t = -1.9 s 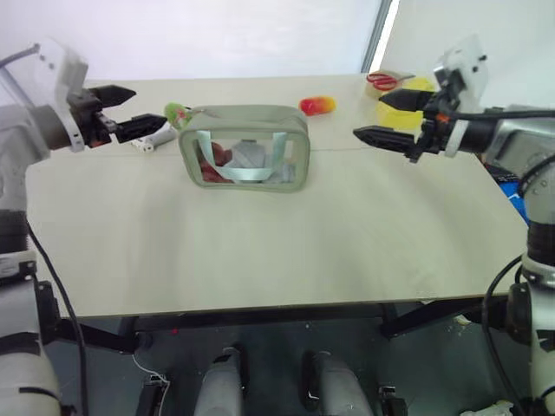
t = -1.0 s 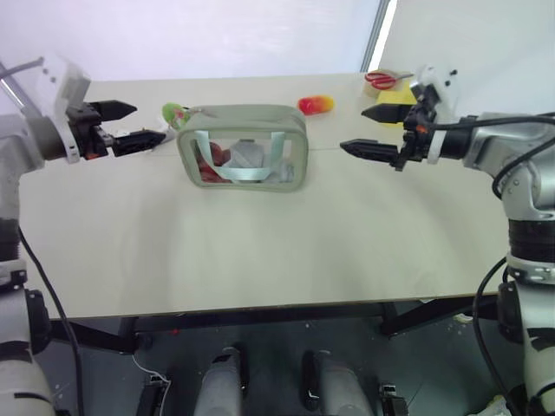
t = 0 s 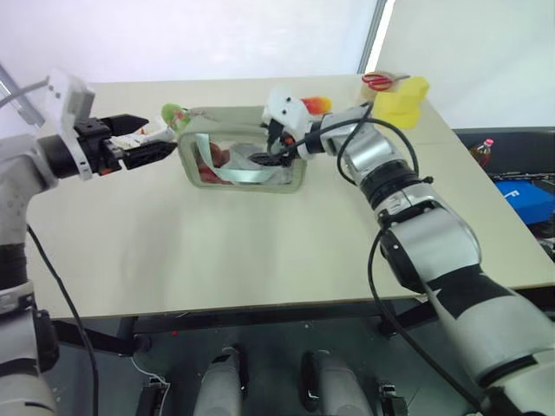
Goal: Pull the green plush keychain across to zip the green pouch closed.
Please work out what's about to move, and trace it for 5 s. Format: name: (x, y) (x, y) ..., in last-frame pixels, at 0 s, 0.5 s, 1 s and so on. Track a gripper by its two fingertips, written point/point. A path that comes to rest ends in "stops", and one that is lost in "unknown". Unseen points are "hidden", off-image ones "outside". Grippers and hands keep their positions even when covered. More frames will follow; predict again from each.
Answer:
green pouch with clear window: (242, 149) (242, 154) (243, 164) (245, 174) stops
green plush keychain: (175, 118) (176, 123) (174, 137) (173, 150) (174, 149) (174, 150) (175, 148) (176, 145) (190, 142) (211, 141) (229, 141)
left gripper: (149, 120)/(178, 145) (137, 116)/(168, 140) (138, 115)/(168, 139) (139, 113)/(169, 138) (116, 116)/(149, 134) (121, 118)/(154, 136) (142, 126)/(162, 138) (165, 135)/(170, 141) (168, 123)/(177, 136) (168, 108)/(186, 132) (165, 98)/(192, 132)
right gripper: (259, 125)/(248, 158) (259, 135)/(254, 146) (262, 143)/(256, 154) (264, 151)/(258, 163) (286, 123)/(279, 158) (290, 150)/(286, 176) (289, 159)/(286, 176) (288, 163)/(285, 173) stops

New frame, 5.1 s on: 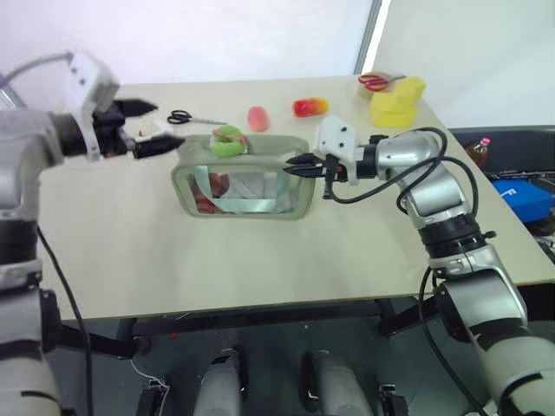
green pouch with clear window: (244, 177) (246, 175) (247, 175) (248, 175) (249, 175) (251, 175) stops
green plush keychain: (228, 141) (232, 137) (232, 137) (233, 137) (238, 135) (254, 126) (277, 113) (293, 123) (309, 133) (315, 137) (315, 137)
left gripper: (159, 107)/(186, 140) (189, 155)/(194, 159) (189, 157)/(195, 161) (190, 157)/(196, 161) (192, 156)/(198, 160) stops
right gripper: (285, 161)/(282, 169) (285, 162)/(282, 170) (283, 128)/(278, 156) (239, 92)/(230, 126) (233, 120)/(227, 148) (254, 116)/(249, 132) (284, 105)/(282, 111) (312, 108)/(307, 118) (340, 111)/(332, 125) (340, 115)/(323, 138) (331, 127)/(314, 144)

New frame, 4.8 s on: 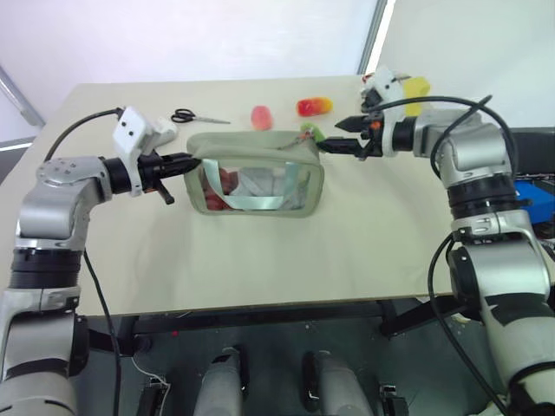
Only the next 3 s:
green plush keychain: (315, 137) (314, 136) (318, 137) (352, 132) (351, 152) (339, 178) (329, 192)
left gripper: (196, 156)/(202, 160) (196, 156)/(202, 160) (196, 156)/(202, 160) (197, 158)/(203, 162) (194, 160)/(204, 169) (191, 162)/(206, 176) (179, 161)/(199, 183)
right gripper: (334, 126)/(316, 144) (327, 130)/(311, 145) (327, 136)/(319, 143) (360, 133)/(356, 139) (362, 144)/(354, 155) (354, 158)/(342, 177) (352, 157)/(335, 188)

